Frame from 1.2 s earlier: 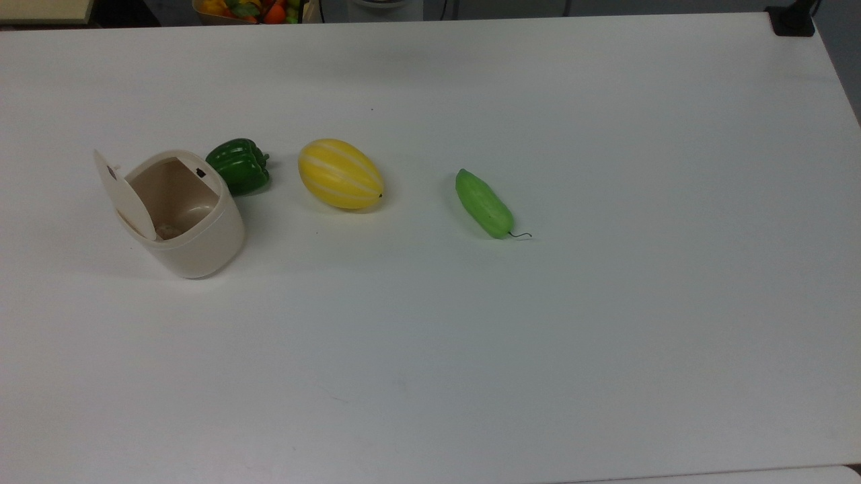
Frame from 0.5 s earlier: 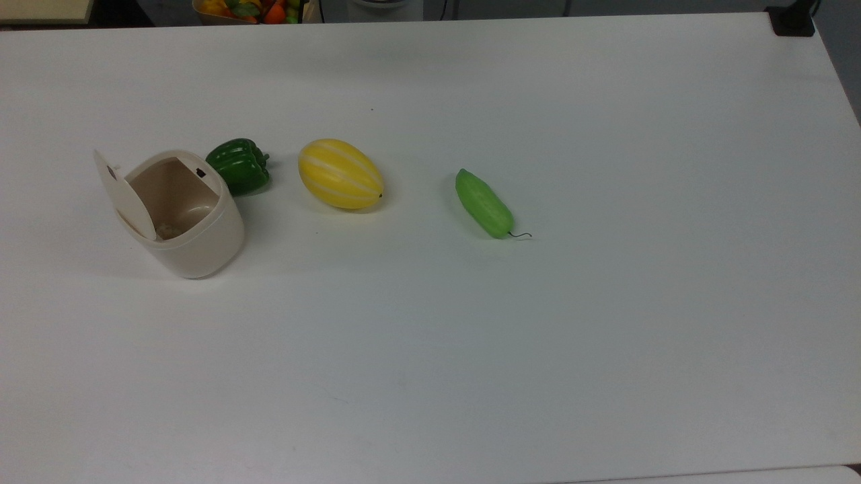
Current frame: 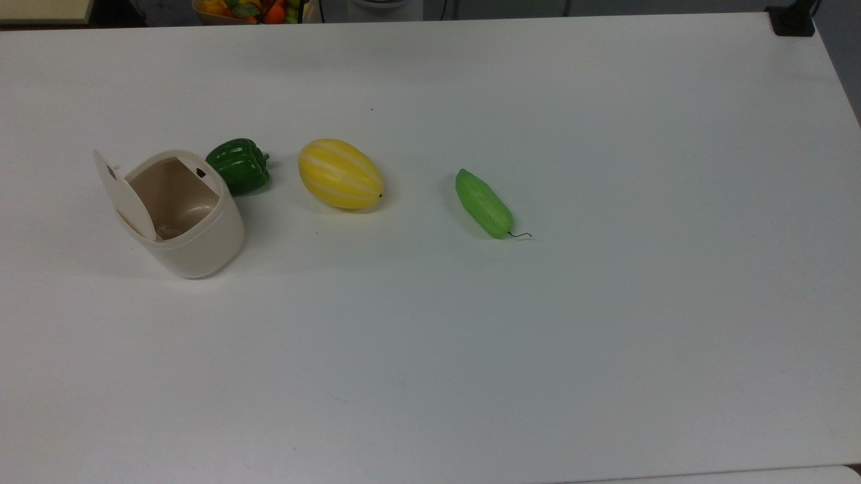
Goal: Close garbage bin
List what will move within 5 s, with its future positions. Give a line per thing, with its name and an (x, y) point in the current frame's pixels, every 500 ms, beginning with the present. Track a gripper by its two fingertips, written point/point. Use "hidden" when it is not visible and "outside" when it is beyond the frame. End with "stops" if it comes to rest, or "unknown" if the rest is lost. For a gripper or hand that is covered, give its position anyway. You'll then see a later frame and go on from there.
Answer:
gripper: outside outside (93, 62)/(93, 62) (54, 119)/(54, 119) (65, 145)/(65, 145) (91, 166)/(91, 166) (114, 169)/(114, 169) (181, 184)/(181, 184) (202, 198)/(203, 198) (203, 198)/(203, 198) (195, 192)/(195, 192)

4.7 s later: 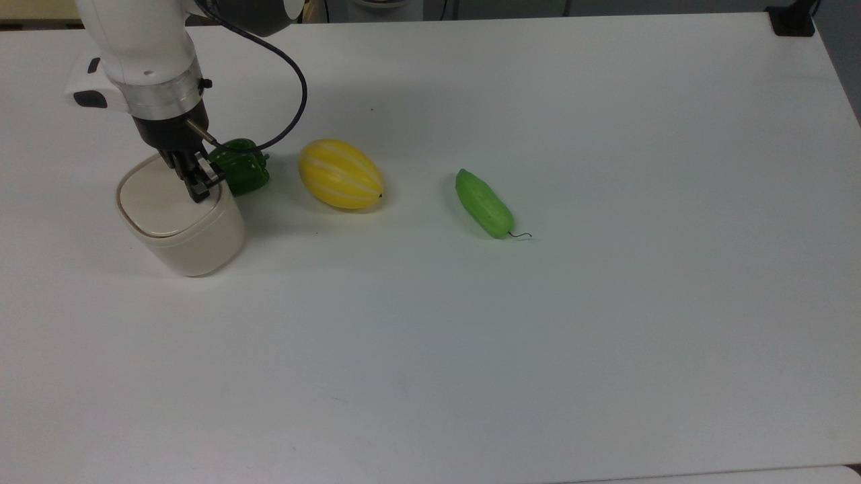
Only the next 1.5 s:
gripper: (203, 198)/(203, 198) (192, 170)/(192, 170) (213, 88)/(235, 99) (231, 9)/(298, 22)

